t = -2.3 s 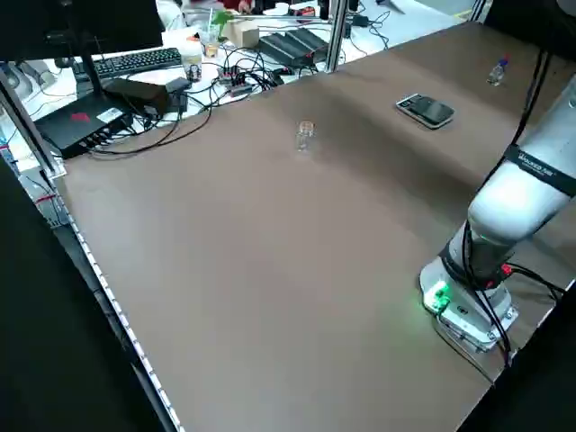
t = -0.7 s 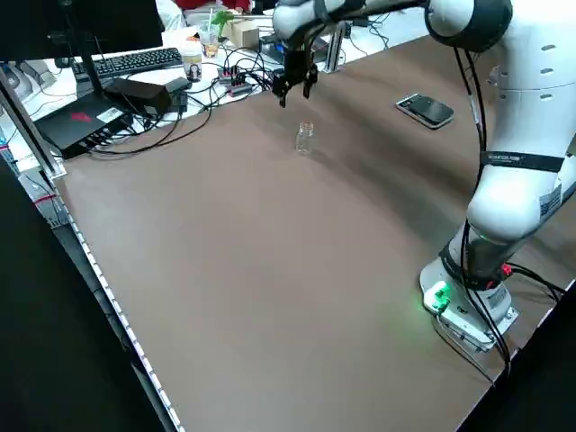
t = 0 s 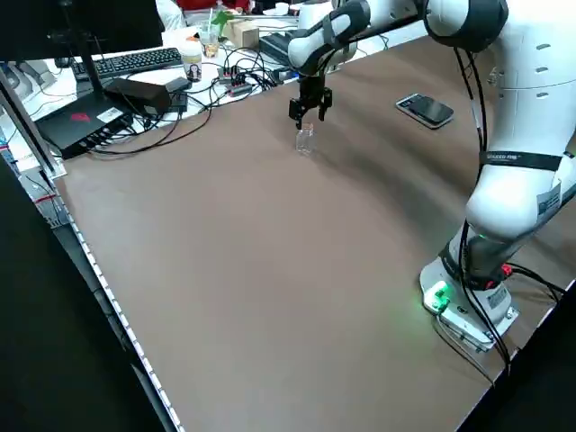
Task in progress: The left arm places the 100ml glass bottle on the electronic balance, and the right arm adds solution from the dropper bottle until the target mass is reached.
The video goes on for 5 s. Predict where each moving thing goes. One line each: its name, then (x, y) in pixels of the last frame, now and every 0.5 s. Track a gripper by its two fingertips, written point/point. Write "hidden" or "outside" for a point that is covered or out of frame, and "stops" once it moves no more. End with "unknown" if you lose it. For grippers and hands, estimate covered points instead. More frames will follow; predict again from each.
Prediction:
clear glass bottle: (305, 138) (305, 138) (305, 138) (310, 134) (332, 119) (354, 103) (377, 92) (404, 95) (424, 99) (430, 102) (432, 102)
left gripper: (299, 129)/(321, 121) (300, 131)/(319, 124) (301, 133)/(317, 127) (306, 132)/(319, 126) (330, 114)/(342, 109) (354, 97)/(364, 92) (378, 85)/(388, 81) (404, 88)/(413, 85) (426, 92)/(434, 89) (432, 94)/(440, 92) (434, 94)/(443, 92)

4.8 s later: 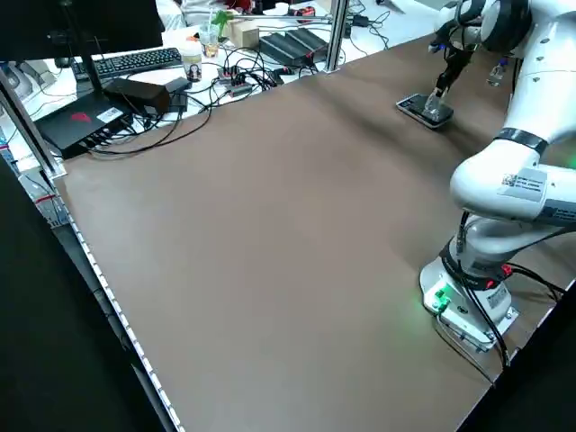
glass dropper with red bulb: (500, 67) (500, 67) (500, 67) (500, 67) (500, 67) (501, 65) (503, 59) (506, 53) (507, 49) (508, 45) (509, 41)
left gripper: (436, 95)/(444, 94) (432, 91)/(442, 89) (412, 63)/(425, 59) (390, 34)/(407, 28) (374, 13)/(393, 5) outside outside outside outside outside outside
right gripper: (504, 52)/(516, 56) (502, 54)/(513, 57) (503, 54)/(512, 58) (504, 55)/(510, 58) (504, 55)/(510, 57) (505, 53)/(510, 55) (508, 46)/(513, 49) (510, 39)/(516, 42) (512, 34)/(517, 37) (513, 31)/(519, 33) (515, 27)/(520, 30)

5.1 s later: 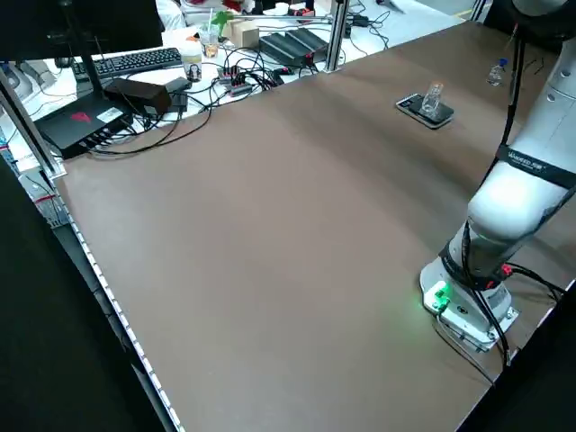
glass dropper with red bulb: (509, 41) (507, 36) (503, 33) (498, 30) (493, 29) (483, 29) (471, 30) (460, 38) (453, 50) (450, 61) (446, 68)
right gripper: (515, 26)/(520, 29) (511, 22)/(517, 25) (507, 18)/(512, 21) (502, 16)/(508, 19) (498, 15)/(503, 17) (488, 15)/(494, 18) (477, 16)/(482, 19) (466, 23)/(472, 26) (458, 35)/(464, 38) (454, 46)/(461, 49) (451, 54)/(457, 56)

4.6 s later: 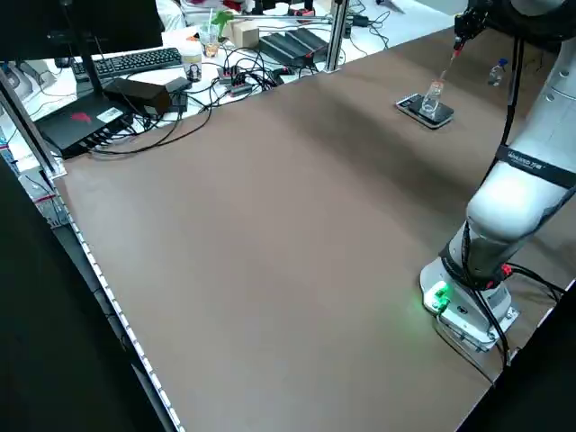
glass dropper with red bulb: (449, 63) (446, 69) (443, 71) (442, 71) (441, 69) (443, 65) (446, 60) (449, 55) (469, 32) (489, 28) (505, 37)
right gripper: (454, 49)/(460, 51) (450, 55)/(456, 57) (448, 57)/(454, 59) (446, 58)/(452, 60) (446, 55)/(452, 57) (448, 50)/(454, 53) (451, 45)/(457, 48) (454, 40)/(459, 42) (474, 17)/(479, 20) (494, 13)/(499, 15) (511, 23)/(516, 26)

